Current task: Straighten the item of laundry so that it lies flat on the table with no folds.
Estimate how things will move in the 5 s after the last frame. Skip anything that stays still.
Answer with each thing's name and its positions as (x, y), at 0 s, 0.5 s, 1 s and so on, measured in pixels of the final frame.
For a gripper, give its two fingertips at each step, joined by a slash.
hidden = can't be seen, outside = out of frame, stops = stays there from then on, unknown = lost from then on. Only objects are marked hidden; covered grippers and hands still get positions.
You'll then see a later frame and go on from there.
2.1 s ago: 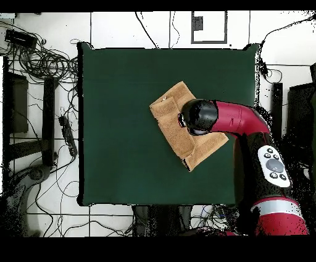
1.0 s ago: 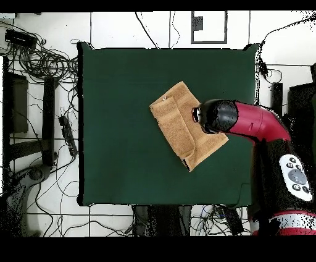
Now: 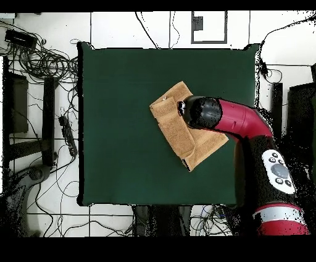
gripper: (187, 105)/(197, 103) (177, 100)/(187, 98) (167, 108)/(176, 106) (163, 113)/(172, 112) (166, 113)/(171, 112) (170, 113)/(170, 113) (172, 113)/(172, 113) (168, 114)/(177, 113) (169, 114)/(178, 113) stops

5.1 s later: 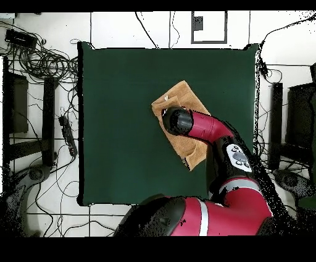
gripper: (173, 111)/(179, 111) (177, 110)/(177, 110) (177, 110)/(177, 110) (176, 111)/(176, 111) (175, 113)/(175, 113) (173, 114)/(173, 114) (172, 117)/(172, 117) (171, 116)/(171, 116) (166, 118)/(166, 118) (162, 119)/(162, 119) (157, 120)/(157, 120)

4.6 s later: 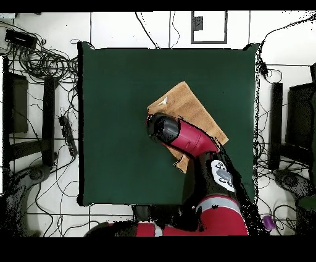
tan towel: (186, 128) (185, 128) (184, 128) (184, 128) (183, 129) (182, 130) (182, 130) (180, 130) (178, 130) stops
gripper: (162, 119)/(162, 119) (156, 120)/(156, 120) (149, 124)/(149, 124) (149, 126)/(149, 126) (155, 127)/(155, 127) (152, 126)/(161, 128) (152, 126)/(161, 129) (162, 126)/(171, 128) (186, 123)/(195, 124) (215, 112)/(226, 114) (237, 100)/(248, 102)

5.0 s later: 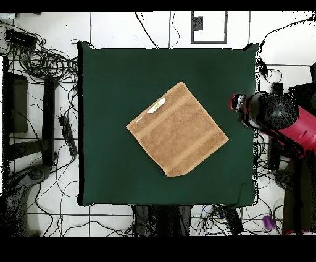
gripper: (237, 100)/(248, 102) (249, 97)/(260, 99) (250, 95)/(260, 98) (245, 91)/(255, 94) (234, 82)/(245, 85) (219, 74)/(229, 77) (208, 74)/(218, 77) (205, 80)/(215, 83) (201, 89)/(210, 92) (197, 91)/(206, 94) (195, 85)/(204, 88)

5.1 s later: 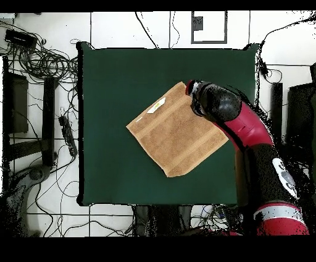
tan towel: (177, 131) (177, 131) (177, 131) (177, 131) (177, 131) (177, 131) (178, 131) (180, 132) (184, 132) stops
gripper: (195, 86)/(205, 89) (196, 82)/(205, 86) (198, 80)/(207, 84) (196, 83)/(204, 88) (189, 86)/(197, 90) (178, 85)/(186, 89) (171, 88)/(178, 92) (176, 94)/(184, 98) (189, 102)/(198, 106) (198, 106)/(204, 108) (205, 108)/(205, 108)

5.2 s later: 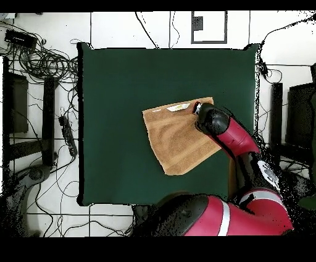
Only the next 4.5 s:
gripper: (206, 108)/(206, 108) (208, 104)/(217, 107) (211, 101)/(220, 105) (217, 102)/(226, 106) (218, 102)/(226, 106) (215, 97)/(223, 101) (211, 93)/(219, 97) (205, 90)/(213, 95) (205, 91)/(209, 94) (207, 93)/(207, 93)

